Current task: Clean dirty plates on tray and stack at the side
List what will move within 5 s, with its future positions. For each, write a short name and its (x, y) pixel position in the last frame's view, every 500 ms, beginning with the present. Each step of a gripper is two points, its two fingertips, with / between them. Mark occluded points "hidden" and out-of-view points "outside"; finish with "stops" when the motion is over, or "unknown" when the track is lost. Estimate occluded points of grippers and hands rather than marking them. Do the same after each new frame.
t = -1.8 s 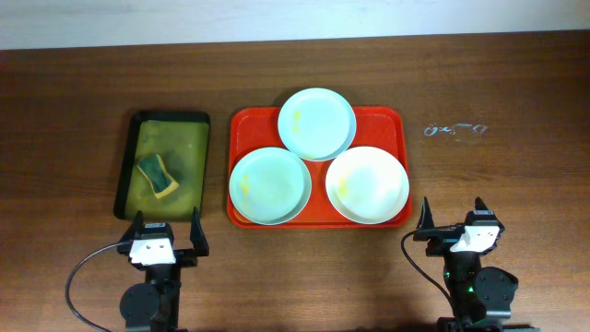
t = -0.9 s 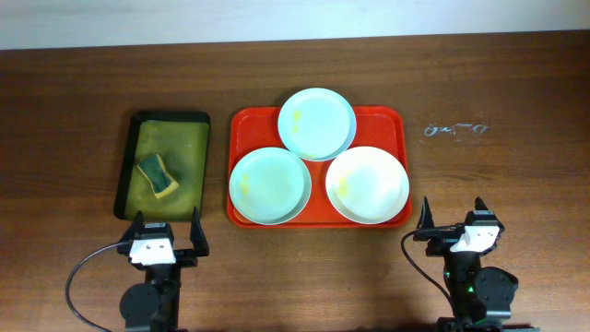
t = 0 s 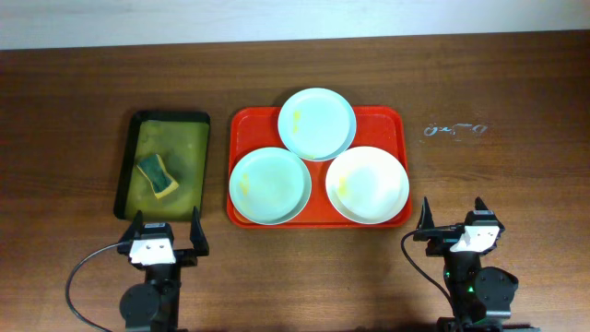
robot's left gripper: (142, 213)/(193, 209) (141, 186)/(200, 196) (144, 154)/(190, 140) (139, 181)/(170, 153) (143, 180)/(170, 156) (162, 180)/(177, 168) (161, 185)/(181, 169) (164, 187)/(182, 172) (159, 174)/(162, 171) (145, 184)/(168, 163) (148, 173)/(162, 160)

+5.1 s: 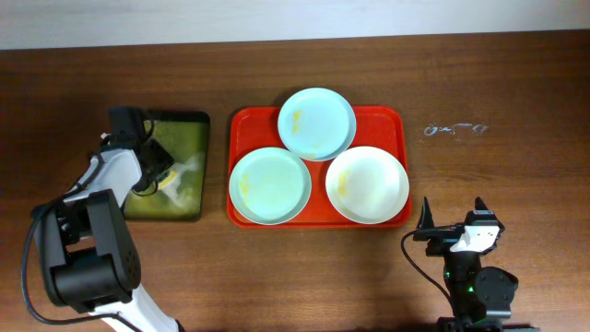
green and yellow sponge: (159, 170) (146, 147) (202, 142) (260, 163) (270, 177) (270, 178) (270, 178) (270, 178) (270, 178) (271, 178) (266, 177)
robot's left gripper: (148, 176)/(163, 163) (149, 154)/(149, 154) (165, 151)/(165, 151) (268, 174)/(268, 174) (271, 181)/(282, 178) (218, 167)/(247, 156) (219, 168)/(244, 158) (219, 169)/(244, 159) (219, 170)/(244, 160) (227, 168)/(240, 163) (267, 176)/(285, 173)
robot's right gripper: (426, 199)/(475, 199) (426, 199)/(475, 199) (426, 199)/(475, 199) (426, 199)/(475, 199) (426, 199)/(475, 199) (421, 200)/(479, 167) (314, 148)/(338, 147) (307, 159)/(321, 155) (310, 172)/(320, 168) (307, 171)/(308, 171) (308, 171)/(308, 171)

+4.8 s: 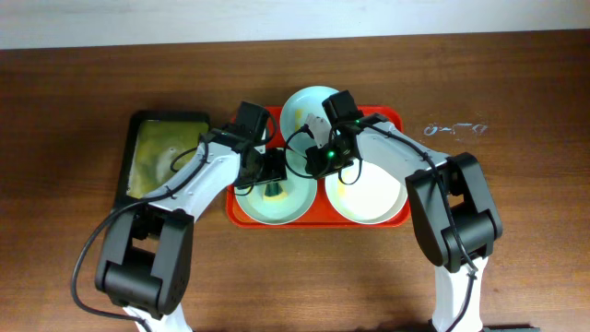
green and yellow sponge: (272, 178) (255, 176) (257, 176) (249, 170) (247, 167) (254, 166) (229, 165) (198, 164) (169, 163) stops
pale green plate: (276, 185) (275, 185) (275, 185) (274, 186) (273, 186) (273, 186) (279, 164) (285, 138) (292, 114) (289, 122) (324, 114)
robot's left gripper: (259, 178)/(285, 173) (274, 178)/(274, 178) (271, 164)/(271, 164) (242, 178)/(242, 178) (268, 191)/(268, 191) (247, 167)/(247, 167) (245, 178)/(245, 178) (167, 150)/(167, 150) (162, 156)/(162, 156) stops
robot's right gripper: (308, 171)/(308, 171) (308, 171)/(308, 171) (307, 170)/(307, 170) (306, 171)/(306, 170) (306, 170)/(306, 170) (305, 172)/(305, 172) (305, 172)/(305, 171) (322, 118)/(323, 118) (294, 91)/(294, 91) (293, 91)/(293, 91) (289, 120)/(289, 120)

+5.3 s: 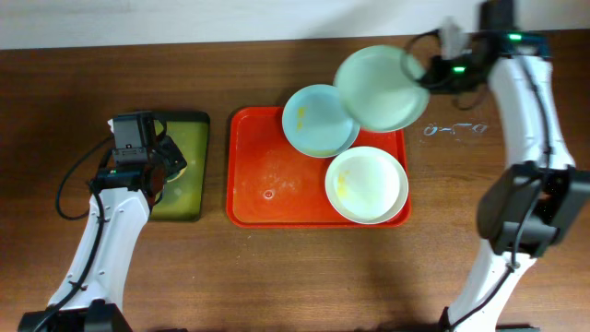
green and yellow sponge: (169, 163) (169, 163) (169, 163) (169, 163) (216, 163) (266, 163) (262, 174) (265, 178) (266, 165) (201, 162) (183, 160)
pale green plate: (382, 89) (447, 124) (451, 126) stops
light blue plate: (321, 121) (321, 121) (321, 121) (319, 122) (304, 142) (287, 164) (281, 170) (281, 172) (284, 166) (301, 119) (299, 112)
robot's left gripper: (163, 156)/(163, 156) (163, 156)/(163, 156) (163, 156)/(163, 156) (163, 156)/(163, 156) (165, 156)/(165, 156) (286, 142)/(286, 142) (252, 152)/(252, 152) (245, 173)/(245, 173) (254, 163)/(254, 163) (177, 150)/(177, 150) (181, 157)/(181, 157)
robot's right gripper: (420, 83)/(420, 83) (485, 135)/(489, 137) (380, 83)/(393, 84) (353, 120)/(358, 119) (318, 154)/(318, 154) (314, 154)/(314, 154) (312, 155)/(312, 155) (311, 156)/(312, 156) (311, 156)/(311, 156) (334, 107)/(334, 107) (286, 88)/(286, 88)

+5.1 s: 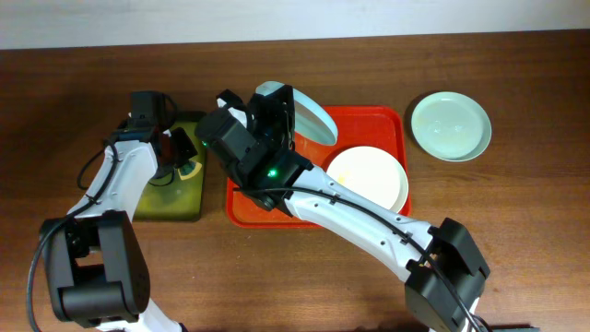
green and yellow sponge: (183, 160) (183, 160) (183, 160) (184, 160) (184, 160) (185, 160) (193, 158) (237, 159) (280, 167) (271, 172) (270, 173)
light blue plate: (297, 113) (315, 113) (393, 120) (451, 125) stops
white plate: (367, 184) (367, 184) (367, 184) (367, 184) (352, 185) (333, 185) (319, 177) (296, 171) (280, 176) stops
robot's left gripper: (181, 157)/(181, 157) (181, 157)/(181, 157) (181, 157)/(181, 157) (182, 157)/(182, 157) (183, 157)/(183, 157) (183, 157)/(183, 157) (185, 157)/(185, 157) (258, 152)/(258, 152) (284, 171)/(284, 171) (256, 149)/(256, 149) (246, 174)/(246, 174)
robot's right gripper: (289, 87)/(289, 87) (318, 94)/(318, 94) (478, 111)/(479, 111) (424, 122)/(432, 126) (380, 163)/(389, 157) (366, 183)/(383, 178) (354, 169)/(356, 169) (326, 168)/(326, 168) (319, 171)/(319, 171) stops

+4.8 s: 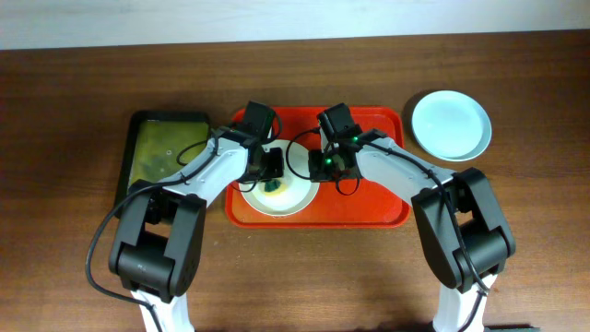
green and yellow sponge: (272, 175) (268, 169) (265, 162) (252, 150) (254, 179) (213, 171) (180, 165) stops
white plate: (279, 178) (279, 178) (278, 177) (279, 176) (277, 176) (295, 146) (310, 122) (314, 123) (316, 126) (327, 144) (424, 104)
robot's left gripper: (273, 174)/(273, 174) (250, 139)/(250, 139) (261, 159)/(261, 159) (238, 143)/(238, 143) (245, 175)/(245, 175) (186, 150)/(186, 150) (176, 159)/(176, 159) stops
robot's right gripper: (317, 172)/(317, 172) (316, 173)/(316, 173) (316, 173)/(317, 173) (318, 171)/(318, 171) (316, 172)/(317, 172) (348, 117)/(348, 117) (303, 100)/(303, 100) (305, 96)/(305, 96) (306, 95)/(306, 95) (339, 116)/(339, 116) (486, 114)/(486, 114)

